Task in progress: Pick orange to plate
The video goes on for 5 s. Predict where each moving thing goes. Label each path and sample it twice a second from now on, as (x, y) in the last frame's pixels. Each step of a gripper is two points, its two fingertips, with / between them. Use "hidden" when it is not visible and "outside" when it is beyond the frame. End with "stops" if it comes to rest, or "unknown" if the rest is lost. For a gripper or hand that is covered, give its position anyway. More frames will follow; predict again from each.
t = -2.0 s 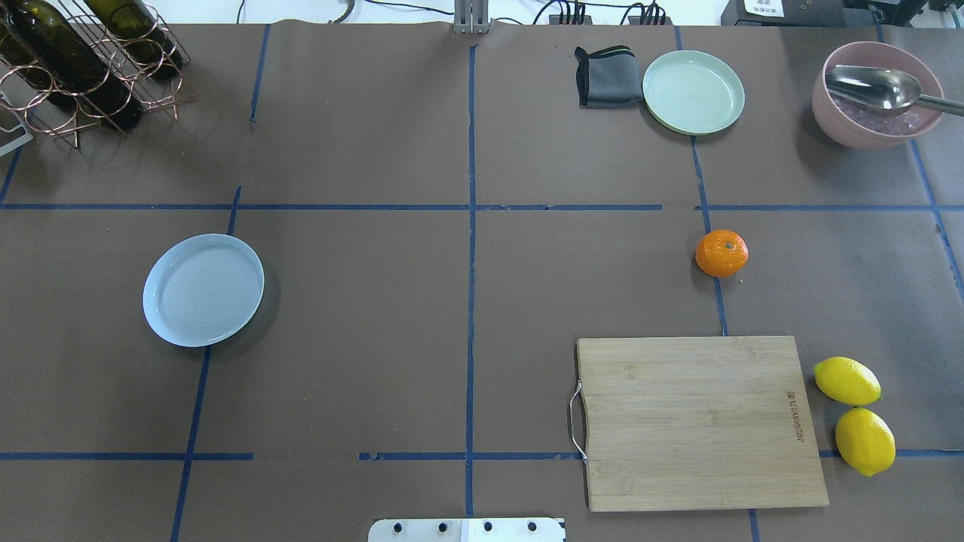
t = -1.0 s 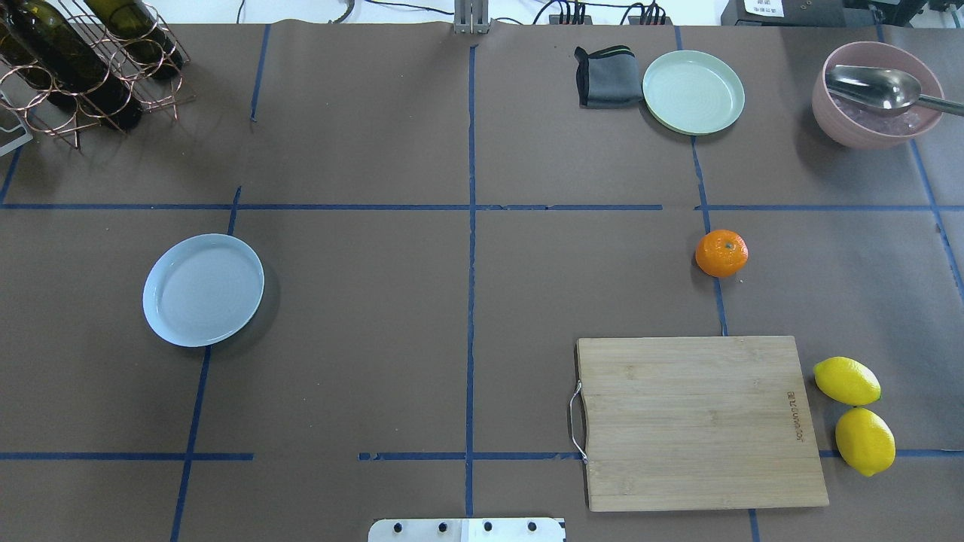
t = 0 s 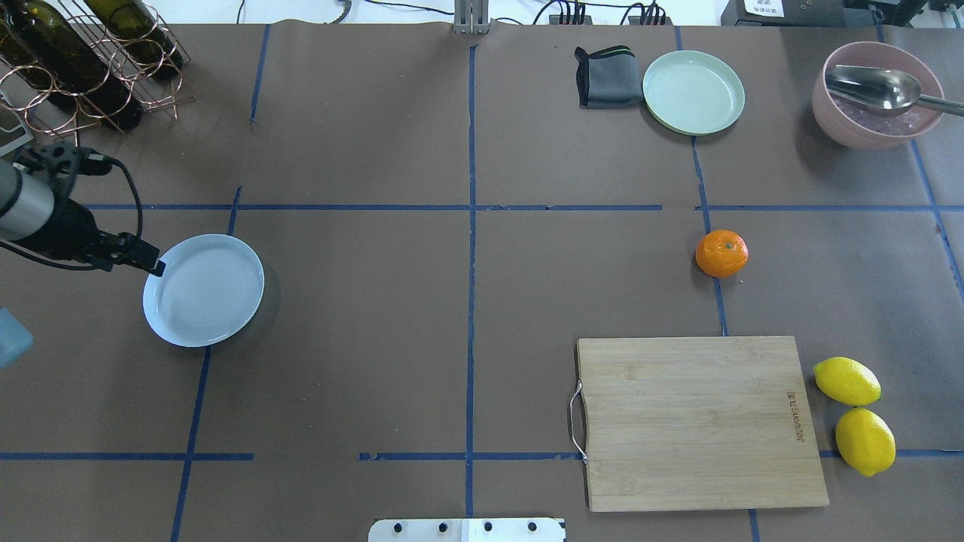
light blue plate: (203, 289) (203, 289) (205, 289) (223, 284) (310, 248) (421, 268) (475, 292) (482, 307) stops
robot's left gripper: (106, 263)/(155, 268) (128, 282)/(174, 284) (130, 284)/(171, 285) (160, 284)/(163, 284) (247, 253)/(248, 253) (381, 265)/(383, 264) (417, 302)/(419, 302) (416, 308)/(429, 305) (385, 266)/(417, 259) (375, 254)/(408, 245) (374, 252)/(407, 243)
robot's right gripper: outside outside outside outside outside outside outside outside (866, 190)/(918, 180) (736, 234)/(790, 224) (708, 251)/(762, 239)

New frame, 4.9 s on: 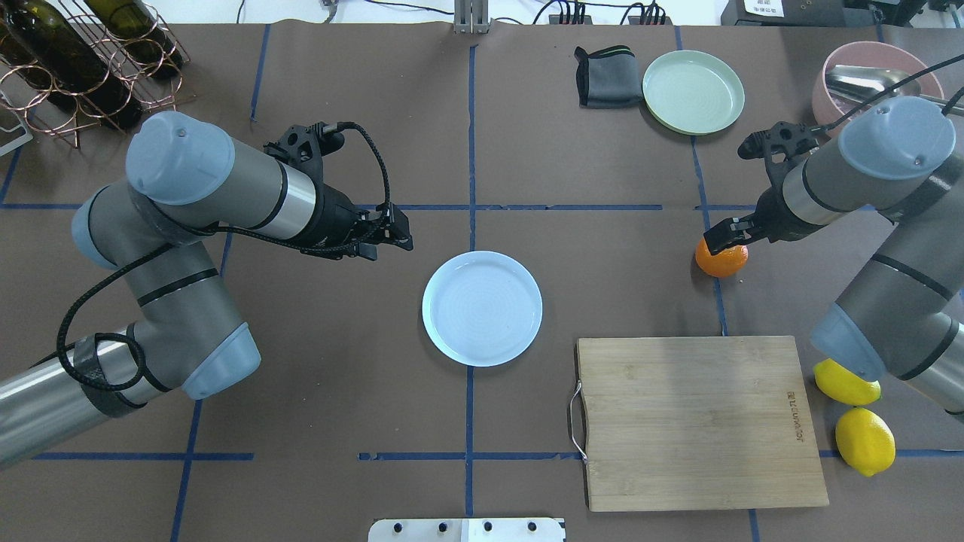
orange: (721, 253) (721, 253) (721, 253) (721, 253) (721, 253) (676, 257) (589, 268) (548, 279) (507, 289) (484, 295) (484, 295)
robot's left gripper: (374, 252)/(407, 243) (373, 253)/(406, 244) (372, 253)/(405, 244) (372, 253)/(405, 244) (370, 254)/(404, 245) (370, 254)/(404, 244) (303, 228)/(336, 217) (258, 210)/(292, 198) (258, 209)/(293, 197) (258, 209)/(293, 197) (227, 215)/(262, 207)
robot's right gripper: (713, 249)/(767, 237) (693, 253)/(746, 242) (696, 249)/(750, 241) (697, 251)/(751, 244) (695, 254)/(746, 247) (683, 249)/(726, 244) (534, 270)/(578, 274) (457, 290)/(500, 297) (466, 292)/(509, 299) (458, 287)/(511, 296) (522, 245)/(581, 258)

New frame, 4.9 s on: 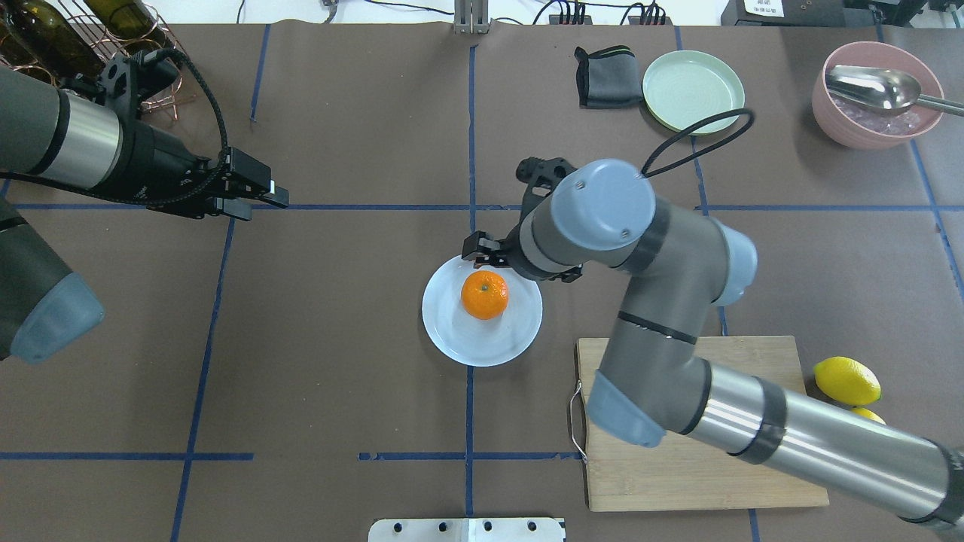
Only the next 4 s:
robot's left gripper: (247, 213)/(281, 202) (133, 200)/(167, 203) outside outside outside outside outside outside outside
robot's right gripper: (484, 261)/(541, 273) (679, 201)/(739, 210) (897, 156)/(953, 152) outside outside outside outside outside outside

